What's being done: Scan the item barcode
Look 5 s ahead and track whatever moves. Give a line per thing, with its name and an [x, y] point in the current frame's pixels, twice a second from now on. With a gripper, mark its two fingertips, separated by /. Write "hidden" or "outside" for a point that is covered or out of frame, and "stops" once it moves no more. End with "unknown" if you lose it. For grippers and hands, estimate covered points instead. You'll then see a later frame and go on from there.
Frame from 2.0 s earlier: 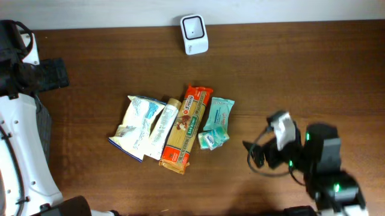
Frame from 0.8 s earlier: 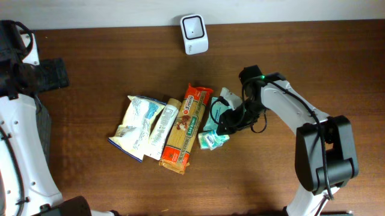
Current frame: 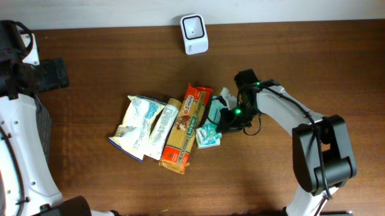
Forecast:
small teal tissue pack: [209, 133] [209, 130] [209, 128] [205, 131] [204, 134] [206, 88] [204, 31] hidden hidden hidden hidden
right gripper: [218, 124]/[217, 131] [212, 124]/[213, 131] [206, 124]/[209, 131] [209, 124]/[212, 132] [210, 129]/[212, 138] [214, 89]/[215, 95] [209, 37]/[210, 42] [203, 19]/[206, 21] [198, 19]/[202, 20] [194, 22]/[197, 23] [230, 49]/[238, 52]

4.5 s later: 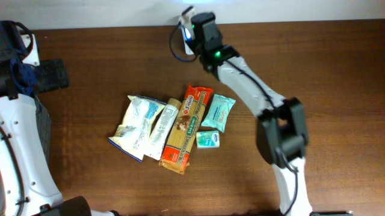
small teal tissue pack: [208, 139] [208, 139] [208, 139] [208, 140] [208, 141] [215, 145] [229, 151] [240, 152] [249, 151] [252, 148] [247, 138]
right gripper: [194, 22]/[197, 23] [230, 49]/[238, 52] [266, 77]/[280, 82] [256, 98]/[269, 104] [216, 113]/[224, 122] [210, 129]/[218, 136] [235, 143]/[247, 143] [230, 153]/[241, 150] [243, 150]/[251, 151] [256, 144]/[262, 153] [248, 131]/[250, 141]

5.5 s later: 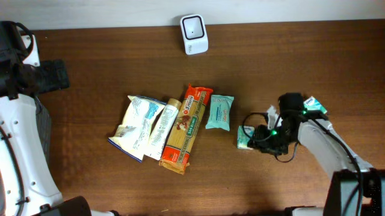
small teal tissue pack: [246, 137] [245, 133] [242, 113] [229, 44] [217, 63] [204, 24] hidden hidden [245, 42] [278, 91] [298, 121]
right gripper: [250, 136]/[249, 146] [249, 131]/[246, 142] [246, 113]/[244, 123] [231, 53]/[231, 57] [219, 69]/[219, 74] [203, 28]/[206, 30] [194, 23]/[198, 22] [218, 33]/[221, 36] [250, 43]/[252, 53] [271, 76]/[285, 84] [249, 98]/[273, 105]

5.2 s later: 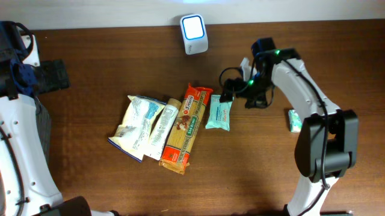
teal wipes packet: [220, 112] [217, 112] [246, 108] [247, 116] [243, 119] [243, 119] [242, 121] [241, 124] [241, 124] [232, 125] [231, 96]
right gripper: [221, 100]/[247, 107] [219, 102]/[222, 110] [243, 104]/[246, 107] [227, 121]/[239, 123] [236, 109]/[246, 111] [238, 117]/[247, 119] [231, 121]/[244, 122] [245, 121]/[250, 128] [251, 112]/[258, 115] [238, 119]/[238, 122] [239, 91]/[240, 95]

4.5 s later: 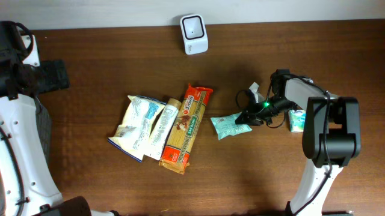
teal wipes packet: [231, 125] [231, 94] [215, 49] [197, 17] [205, 24] [206, 13] [250, 28] [294, 90] [296, 100] stops
right gripper: [237, 119]/[236, 123] [240, 89]/[240, 93] [222, 47]/[225, 49] [197, 18]/[201, 17] [202, 22]/[206, 22] [204, 10]/[209, 10] [262, 25]/[265, 31] [302, 84]/[308, 90] [275, 85]/[293, 92] [183, 119]/[199, 127] [179, 122]/[183, 133]

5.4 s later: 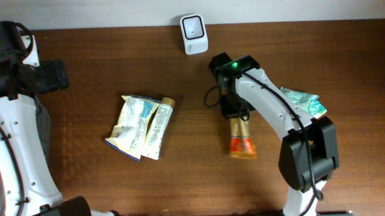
orange spaghetti packet: [239, 116] [230, 124] [225, 128] [224, 130] [224, 130] [220, 131] [216, 125] [214, 109] [209, 96] [201, 71] [193, 37]
right gripper: [229, 115]/[245, 115] [185, 148]/[205, 138] [244, 100]/[250, 102] [214, 125]/[229, 124] [223, 118]/[226, 125] [224, 118]/[222, 127] [220, 115]/[219, 122] [218, 101]/[216, 106] [212, 90]/[211, 95] [204, 69]/[205, 72] [196, 39]/[200, 39]

